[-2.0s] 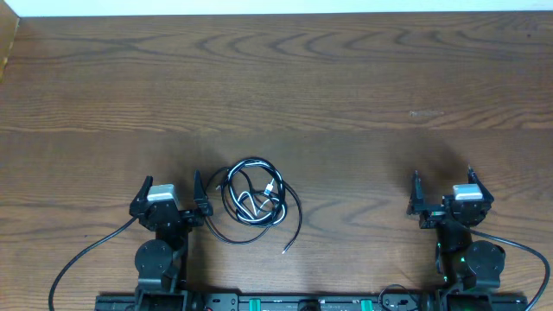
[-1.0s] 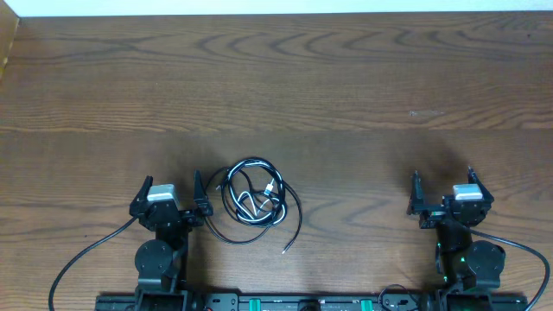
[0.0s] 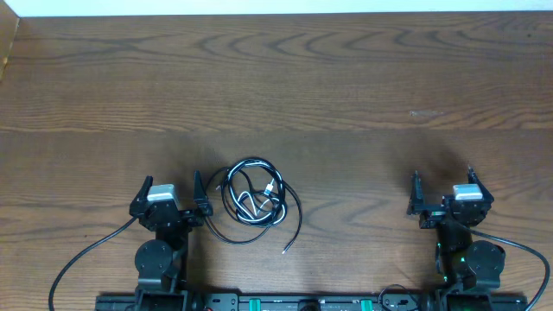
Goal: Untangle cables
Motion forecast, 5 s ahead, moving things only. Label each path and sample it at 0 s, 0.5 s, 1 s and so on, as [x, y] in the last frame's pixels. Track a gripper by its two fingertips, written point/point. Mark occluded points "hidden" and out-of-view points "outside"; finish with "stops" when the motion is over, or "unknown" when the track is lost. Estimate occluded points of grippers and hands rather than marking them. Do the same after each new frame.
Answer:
robot's left gripper: [152, 177]/[196, 173] [152, 177]/[196, 173] [152, 177]/[196, 173] [152, 177]/[196, 173] [159, 179]/[202, 176] [165, 172]/[207, 171] [167, 173]/[209, 172] [171, 174]/[212, 174] [176, 174]/[217, 176] [181, 175]/[221, 179] [181, 175]/[221, 179]

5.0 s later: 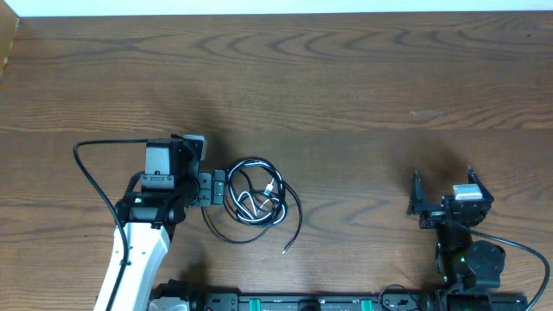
robot's left gripper: [181, 175]/[221, 179] [181, 175]/[221, 179] [182, 175]/[222, 179] [184, 184]/[223, 186] [201, 180]/[239, 185] [204, 182]/[241, 187] [204, 177]/[241, 181] [201, 181]/[238, 186] [204, 174]/[241, 181] [212, 167]/[246, 178] [224, 172]/[238, 177]

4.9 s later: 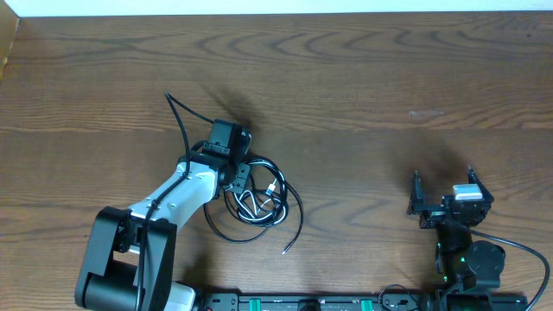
black cable: [257, 198] [255, 197] [253, 196] [251, 200] [250, 204] [252, 206] [254, 206] [254, 197] [251, 178] stops
white cable: [258, 193] [257, 192] [255, 191] [253, 195] [254, 198] [257, 200] [259, 199] [258, 189] [255, 172] stops
robot's left gripper: [221, 171]/[240, 178] [229, 174]/[231, 175] [229, 174]/[231, 175] [228, 178]/[229, 179] [229, 177]/[230, 178] [234, 180]/[236, 181] [234, 181]/[236, 181] [234, 173]/[236, 173] [231, 161]/[233, 161] stops

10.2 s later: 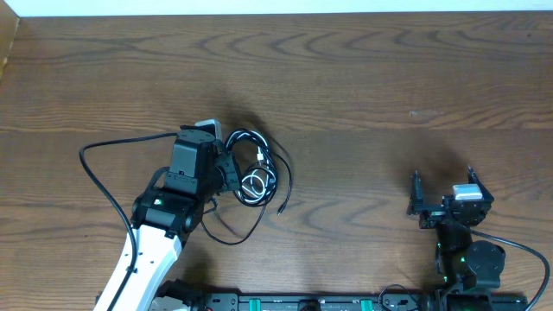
black cable: [249, 178] [249, 178] [249, 178] [249, 178] [247, 174] [246, 170] [250, 166] [257, 161] [270, 154] [285, 158] [292, 163]
white cable: [252, 169] [252, 169] [252, 169] [252, 168] [250, 164] [250, 161] [255, 157] [263, 153] [277, 147] [293, 153] [299, 158]
robot's left gripper: [231, 160]/[232, 160] [231, 160]/[232, 160] [231, 160]/[232, 160] [231, 159]/[233, 158] [230, 154]/[232, 154] [230, 154]/[232, 154] [236, 145]/[237, 145] [244, 143]/[246, 143] [257, 133]/[259, 133] [276, 143]/[277, 144] [281, 147]/[282, 148]

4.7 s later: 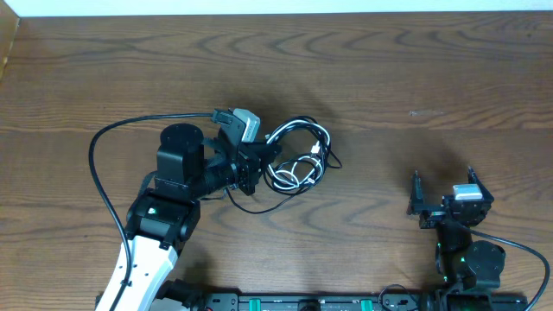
black cable: [290, 162] [293, 163] [295, 165] [300, 153] [305, 143] [304, 142] [305, 140] [304, 139] [303, 141] [301, 142] [299, 145]
white cable: [297, 157] [300, 159] [302, 161] [306, 147] [308, 135] [307, 130] [307, 129] [307, 130] [306, 130] [303, 128] [301, 128]
robot's left gripper: [278, 145]/[280, 146] [282, 148]/[284, 149] [283, 149]/[285, 150] [286, 148]/[287, 150] [284, 118]/[285, 119] [283, 116]/[284, 115] stops
robot's right gripper: [415, 174]/[465, 171] [406, 175]/[453, 170] [399, 173]/[444, 162] [370, 172]/[397, 163] [361, 181]/[378, 171] [349, 186]/[363, 165] [330, 179]/[347, 160] [333, 164]/[334, 163] [328, 163]/[334, 155] [320, 162]/[324, 156] [321, 164]/[321, 164]

